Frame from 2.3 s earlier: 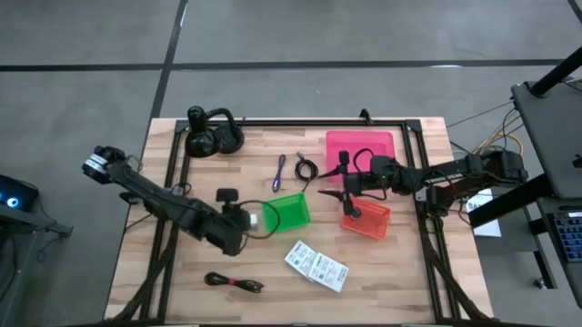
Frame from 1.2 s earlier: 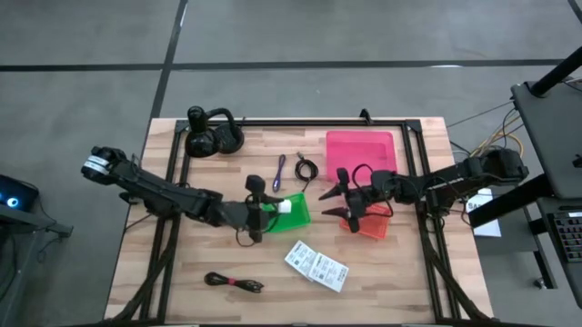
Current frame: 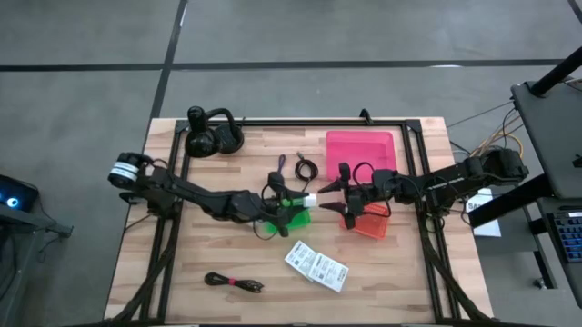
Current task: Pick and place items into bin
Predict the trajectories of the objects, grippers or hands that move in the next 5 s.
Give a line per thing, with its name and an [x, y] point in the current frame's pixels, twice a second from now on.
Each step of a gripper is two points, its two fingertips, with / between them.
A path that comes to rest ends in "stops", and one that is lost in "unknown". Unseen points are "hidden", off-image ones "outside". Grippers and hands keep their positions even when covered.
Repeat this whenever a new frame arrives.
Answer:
white charger block: [310, 200] [316, 199] [318, 200] [318, 197] [318, 194] [322, 187] [333, 189] [346, 201] [359, 213] [367, 218] [370, 220]
robot's left gripper: [308, 194]/[309, 203] [315, 191]/[316, 199] [316, 194]/[317, 202] [317, 193]/[317, 201] [315, 186]/[317, 201] [294, 183]/[296, 199] [278, 181]/[279, 197] [269, 180]/[271, 195] stops
robot's right gripper: [318, 205]/[316, 193] [318, 205]/[316, 194] [318, 206]/[316, 194] [317, 201]/[317, 192] [317, 200]/[316, 192] [318, 191]/[319, 182] [332, 191]/[334, 183] [343, 203]/[346, 196] [359, 218]/[362, 212] [369, 225]/[373, 218] [369, 225]/[373, 218]

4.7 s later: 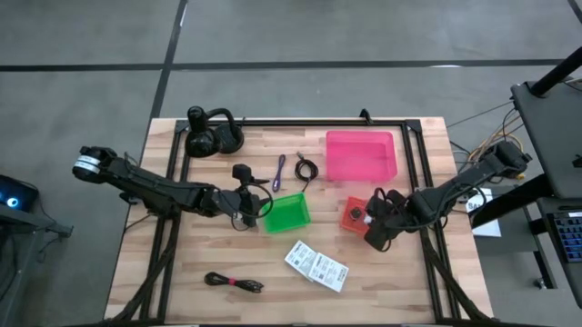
robot's left gripper: [269, 181]/[271, 196] [269, 181]/[271, 197] [269, 181]/[271, 197] [269, 181]/[270, 197] [269, 181]/[270, 197] [270, 181]/[271, 197] [270, 181]/[272, 197] [267, 189]/[268, 205] [250, 209]/[251, 224] [241, 210]/[240, 225] [237, 209]/[236, 223]
robot's right gripper: [369, 225]/[373, 218] [368, 225]/[373, 218] [367, 226]/[373, 216] [348, 202]/[355, 192] [341, 210]/[346, 199] [339, 217]/[339, 204] [333, 215]/[334, 201] [331, 208]/[333, 195] [330, 198]/[333, 186] stops

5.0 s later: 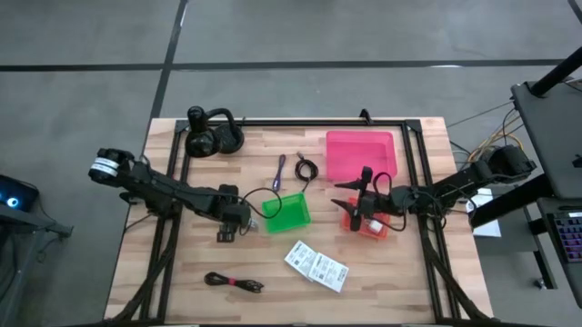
small silver metal piece: [249, 223] [249, 223] [251, 220] [253, 217] [271, 214] [293, 211] [311, 200] [317, 202] [320, 202] stops
robot's left gripper: [237, 209]/[236, 223] [237, 213]/[236, 220] [237, 216]/[237, 217] [239, 217]/[238, 218] [261, 207]/[261, 208] [291, 204]/[291, 205] [308, 195]/[308, 196] [315, 197]/[315, 198] stops
robot's right gripper: [330, 199]/[333, 186] [330, 198]/[333, 186] [330, 198]/[333, 186] [330, 198]/[333, 186] [330, 198]/[333, 186] [330, 198]/[333, 185] [329, 214]/[329, 201] [328, 207]/[329, 194] [328, 211]/[328, 192] [319, 212]/[320, 192] [316, 206]/[317, 193]

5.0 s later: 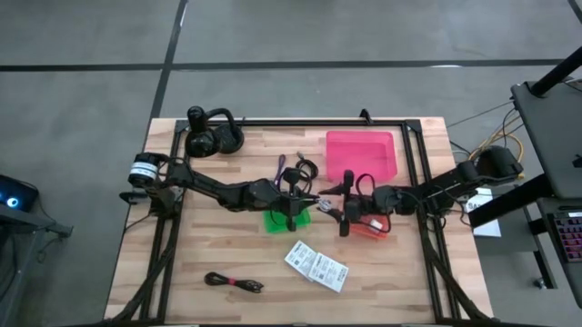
small silver metal piece: [323, 204] [324, 204] [328, 185] [331, 176] [334, 170] [336, 164] [338, 163] [339, 163] stops
robot's left gripper: [318, 198]/[318, 199] [319, 197]/[318, 200] [312, 187]/[313, 191] [306, 187]/[306, 191] [306, 187]/[306, 191] [306, 187]/[306, 191] [306, 188]/[306, 192] [306, 187]/[306, 191] [306, 187]/[306, 191] [304, 188]/[305, 192] [292, 164]/[294, 167]
robot's right gripper: [316, 206]/[317, 193] [316, 201]/[317, 198] [322, 183]/[322, 182] [333, 158]/[334, 157] [330, 156]/[330, 155] [331, 161]/[331, 161] [335, 156]/[336, 155] [335, 155]/[336, 154] [334, 155]/[339, 149] [335, 152]/[341, 145] [335, 152]/[341, 145]

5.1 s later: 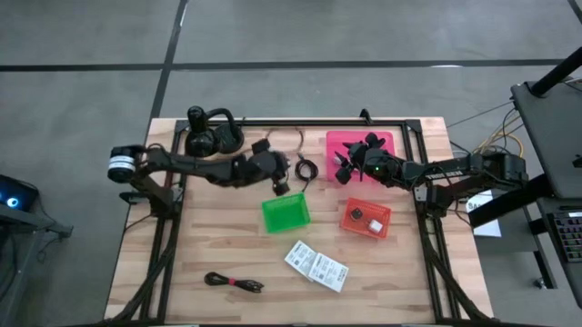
robot's left gripper: [288, 159]/[290, 163] [281, 152]/[283, 154] [280, 155]/[286, 162] [278, 160]/[285, 167] [278, 161]/[284, 169] [280, 164]/[282, 167] [279, 165]/[279, 165] [280, 160]/[280, 160] [293, 162]/[293, 162] [289, 170]/[289, 170] [293, 173]/[293, 173]
robot's right gripper: [335, 152]/[341, 145] [335, 152]/[341, 145] [335, 152]/[341, 145] [335, 152]/[341, 145] [335, 152]/[341, 145] [335, 152]/[341, 145] [335, 152]/[341, 145] [335, 152]/[340, 145] [328, 159]/[333, 152] [321, 180]/[321, 170] [315, 189]/[313, 179]

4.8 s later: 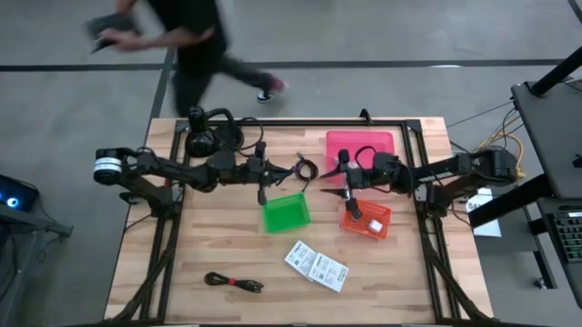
blue screwdriver: [286, 174] [291, 176] [296, 177] [300, 178] [302, 177] [308, 173] [316, 167] [344, 157] [354, 163] stops
robot's left gripper: [291, 172]/[291, 172] [296, 174]/[296, 174] [299, 179]/[299, 179] [306, 178]/[306, 178] [305, 177]/[305, 177] [305, 177]/[304, 178] [304, 171]/[304, 184] stops
robot's right gripper: [319, 189]/[318, 179] [304, 188]/[303, 174] [293, 185]/[292, 170] [293, 184]/[292, 170] [293, 181]/[293, 174] [293, 180]/[293, 180] [304, 170]/[304, 170] [337, 153]/[338, 153] [351, 149]/[351, 149] [353, 153]/[353, 152] [359, 152]/[360, 152]

